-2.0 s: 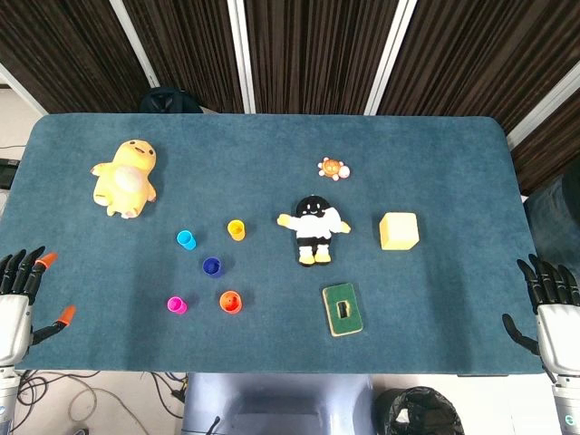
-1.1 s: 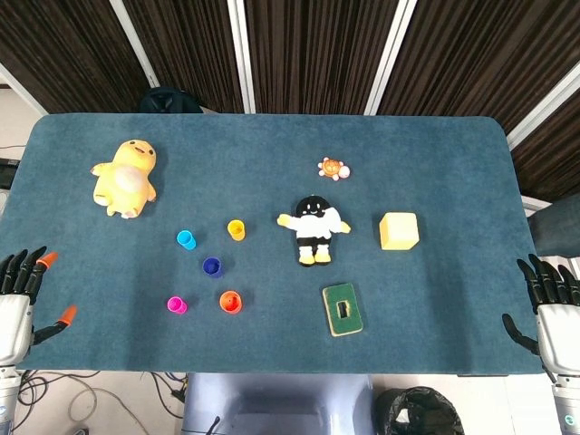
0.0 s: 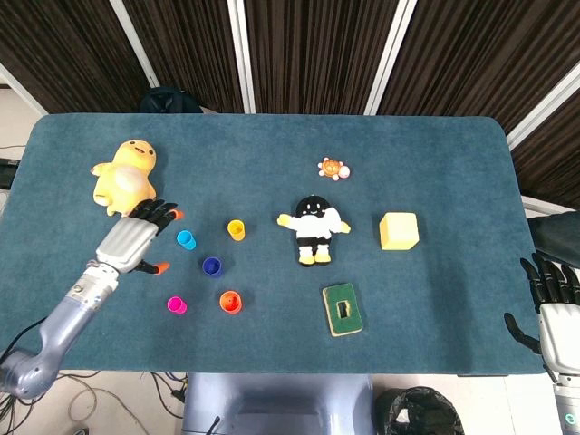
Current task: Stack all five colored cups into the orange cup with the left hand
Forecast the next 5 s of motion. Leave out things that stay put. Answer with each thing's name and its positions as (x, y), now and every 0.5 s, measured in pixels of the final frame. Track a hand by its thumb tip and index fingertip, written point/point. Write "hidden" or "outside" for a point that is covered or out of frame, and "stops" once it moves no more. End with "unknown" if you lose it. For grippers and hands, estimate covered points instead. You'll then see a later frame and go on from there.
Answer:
dark blue cup: (212, 267) (212, 267) (212, 267) (212, 267) (214, 267) (223, 266) (236, 293) (230, 297) stops
left robot hand: (168, 265)/(182, 215) (187, 275)/(203, 235) (200, 276)/(213, 244) (207, 275)/(216, 254) (209, 275)/(217, 256) (217, 275)/(227, 255) (228, 302)/(241, 281) (223, 304)/(236, 286) (222, 308)/(241, 285) (219, 299)/(250, 256) (219, 242)/(234, 200)

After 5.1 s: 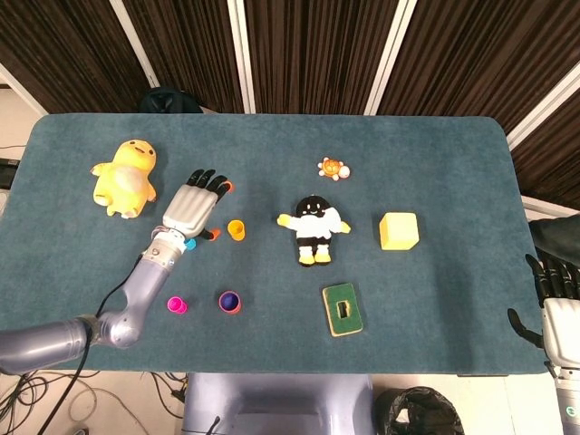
yellow cup: (237, 230) (237, 230) (237, 230) (236, 231) (236, 231) (241, 234) (240, 256) (231, 292) (228, 301) stops
left robot hand: (219, 231)/(231, 189) (224, 237)/(235, 203) (232, 241)/(241, 216) (235, 240)/(241, 220) (234, 238)/(239, 222) (238, 241)/(245, 225) (236, 263)/(246, 247) (224, 298)/(238, 283) (221, 308)/(237, 293) (225, 310)/(241, 294) (226, 311)/(247, 291)

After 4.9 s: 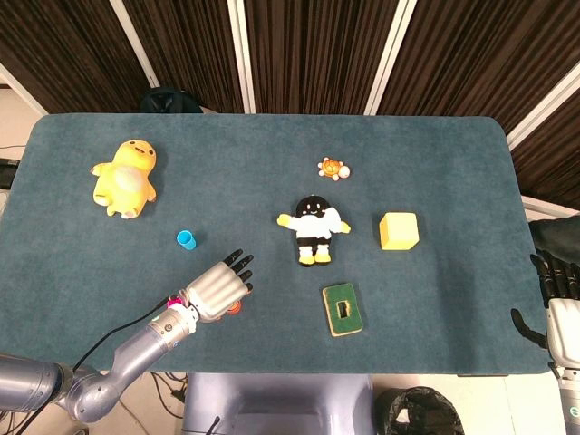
light blue cup: (187, 240) (187, 240) (187, 240) (187, 240) (187, 240) (187, 240) (187, 241) (187, 242) (193, 242) (208, 257) (225, 288)
left robot hand: (226, 311)/(243, 294) (222, 307)/(254, 277) (206, 285)/(235, 249) (179, 252)/(193, 211) (185, 256)/(196, 225) (184, 255)/(193, 228) (182, 254)/(190, 230) (185, 252)/(191, 232) (190, 251)/(196, 232) (204, 267)/(211, 248) (220, 297)/(230, 279)

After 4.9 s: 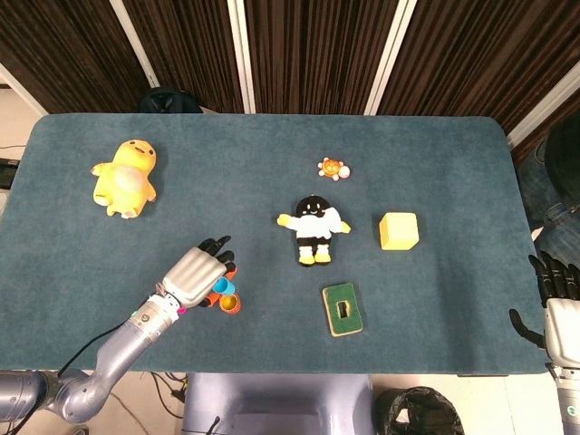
light blue cup: (224, 286) (232, 296) (229, 299) stops
pink cup: (177, 305) hidden hidden hidden (177, 305) (177, 305) (177, 305) (177, 305) (180, 303) (198, 294) (215, 291)
left robot hand: (218, 295)/(228, 276) (226, 304)/(237, 287) (223, 306)/(234, 290) (219, 308)/(239, 281) (200, 311)/(218, 280) (171, 314)/(185, 286) (164, 315)/(176, 291) (170, 314)/(180, 295) (177, 312)/(185, 295) (194, 302)/(202, 285) (210, 299)/(219, 282)

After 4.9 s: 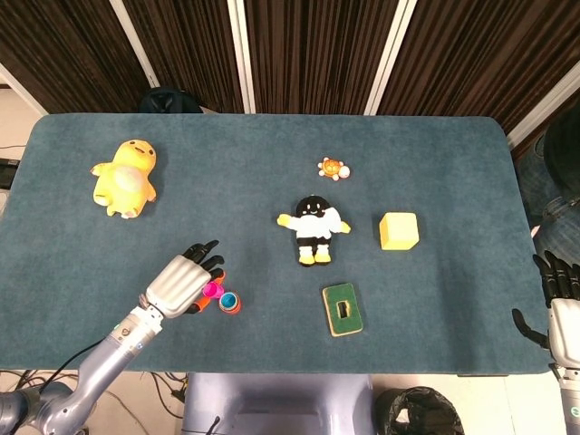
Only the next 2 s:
pink cup: (213, 290) (221, 293) (227, 297) stops
left robot hand: (208, 298)/(217, 282) (217, 301)/(226, 285) (221, 305)/(232, 289) (220, 307)/(235, 287) (210, 295)/(226, 266)

